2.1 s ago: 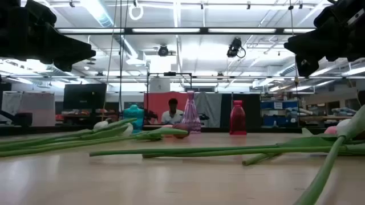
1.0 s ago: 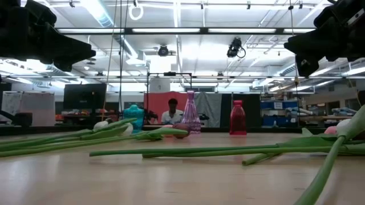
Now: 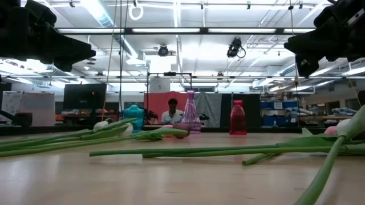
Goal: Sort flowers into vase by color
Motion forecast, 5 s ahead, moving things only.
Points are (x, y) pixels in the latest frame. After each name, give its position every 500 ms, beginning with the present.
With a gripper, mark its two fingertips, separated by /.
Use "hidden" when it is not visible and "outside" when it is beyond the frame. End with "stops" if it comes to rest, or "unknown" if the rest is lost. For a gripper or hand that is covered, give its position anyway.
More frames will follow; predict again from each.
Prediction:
dark red tulip: (108, 140) (108, 140) (108, 140) (108, 140) (108, 140) (108, 140) (108, 140) (108, 140) (108, 140) (108, 140) (159, 104)
robot's left gripper: (95, 54)/(90, 49) (95, 54)/(90, 49) (95, 51)/(91, 45) (92, 16)/(86, 3) (93, 19)/(87, 5) (103, 20)/(102, 8) (121, 53)/(123, 43) (149, 92)/(155, 85) (138, 122)/(146, 122) (131, 139)/(137, 141) (150, 124)/(151, 124)
robot's right gripper: (288, 42)/(284, 47) (288, 42)/(284, 47) (288, 42)/(284, 47) (288, 42)/(284, 47) (288, 42)/(284, 46) (293, 1)/(289, 6) (279, 21)/(277, 26) (261, 35)/(260, 39) (256, 43)/(255, 46) stops

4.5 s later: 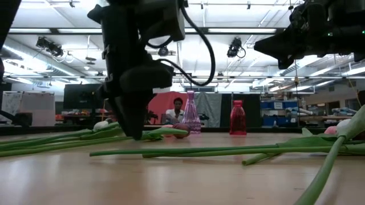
dark red tulip: (108, 140) (159, 104) (199, 73) (194, 54) (190, 41) (189, 44) (187, 54) (185, 68) (183, 77) stops
robot's left gripper: (131, 139)/(137, 141) (150, 124)/(151, 124) (194, 83)/(194, 83) (197, 46)/(197, 46) (191, 35)/(192, 35) (188, 38)/(189, 38) (193, 56)/(194, 56) (190, 78)/(194, 76) (173, 75)/(178, 74) (146, 87)/(151, 84) (132, 125)/(139, 122)

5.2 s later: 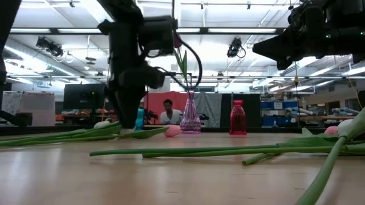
pink tulip: (109, 136) (109, 136) (184, 98) (177, 76) (160, 42) (148, 49) (141, 54) (141, 66) (142, 79) (143, 84) (144, 84)
robot's left gripper: (125, 130)/(130, 131) (125, 139)/(126, 140) (180, 101)/(180, 101) (174, 81)/(174, 81) (160, 35)/(160, 35) (150, 48)/(150, 48) (142, 48)/(142, 48) (145, 63)/(145, 63) (140, 74)/(143, 73) (114, 88)/(118, 86) (74, 116)/(78, 111)

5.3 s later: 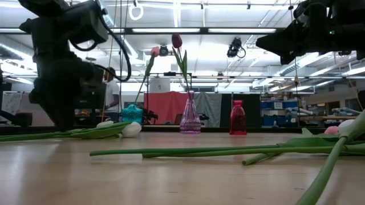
dark red tulip: (68, 133) (70, 132) (98, 117) (165, 86) (203, 62) (204, 35) (204, 40) (202, 57) (194, 72) (194, 76) (194, 76)
robot's left gripper: (64, 132)/(68, 131) (71, 136)/(75, 136) (91, 123)/(92, 123) (177, 91)/(178, 91) (205, 54)/(206, 54) (208, 29)/(208, 29) (204, 39)/(204, 39) (204, 57)/(205, 57) (190, 76)/(193, 77) (180, 76)/(184, 78) (125, 96)/(125, 95)
robot's right gripper: (258, 41)/(257, 44) (258, 41)/(257, 43) (258, 40)/(257, 42) (265, 41)/(264, 44) (269, 42)/(268, 45) (267, 43)/(266, 45) (264, 40)/(262, 43) (263, 41)/(262, 44) (263, 41)/(262, 43) (263, 42)/(262, 45) (264, 39)/(263, 42)

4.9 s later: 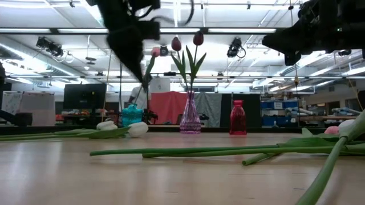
white tulip: (79, 134) (79, 134) (79, 134) (103, 127) (177, 67) (223, 53) (233, 50) (238, 46) (238, 59) (244, 71) (250, 76)
robot's left gripper: (143, 86)/(142, 85) (81, 124)/(82, 123) (77, 137)/(76, 137) (96, 132)/(96, 132) (189, 69)/(189, 68) (226, 52)/(227, 52) (237, 46)/(237, 46) (241, 36)/(241, 36) (240, 51)/(240, 51) (242, 66)/(250, 66) (240, 64)/(251, 64)
robot's right gripper: (264, 39)/(263, 42) (264, 38)/(263, 41) (264, 38)/(263, 41) (264, 38)/(263, 41) (261, 52)/(259, 55) (251, 64)/(252, 67) (262, 66)/(262, 68) (262, 61)/(262, 64) (262, 59)/(262, 62) (262, 59)/(262, 62) (268, 53)/(266, 56)

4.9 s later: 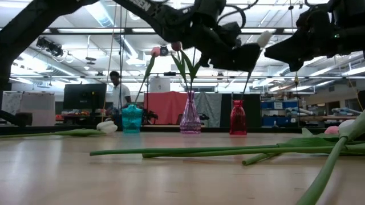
white tulip: (335, 152) (335, 152) (335, 152) (335, 152) (334, 151) (307, 118) (281, 94) (250, 74) (231, 56) (226, 44) (237, 44)
dark red tulip: (245, 147) (245, 147) (245, 147) (245, 147) (245, 147) (262, 140) (269, 138) stops
leafy green tulip stem: (274, 150) (274, 150) (274, 150) (274, 150) (274, 150) (284, 122) (286, 131) (284, 145) stops
robot's left gripper: (238, 68)/(249, 69) (246, 88)/(257, 84) (284, 89)/(308, 68) (336, 120)/outside (329, 148)/(360, 141) (318, 128)/(320, 127) (283, 91)/(284, 91) (249, 75)/(249, 75) (234, 49)/(235, 49) (228, 37)/(228, 37) (242, 37)/(243, 36)
robot's right gripper: (266, 51)/(265, 55) (269, 58)/(268, 61) (268, 61)/(268, 64) (267, 64)/(267, 66) (267, 63)/(267, 65) (267, 62)/(267, 65) (267, 63)/(267, 65) (267, 63)/(267, 65) (267, 61)/(267, 64) (266, 54)/(266, 57) (266, 53)/(266, 56)

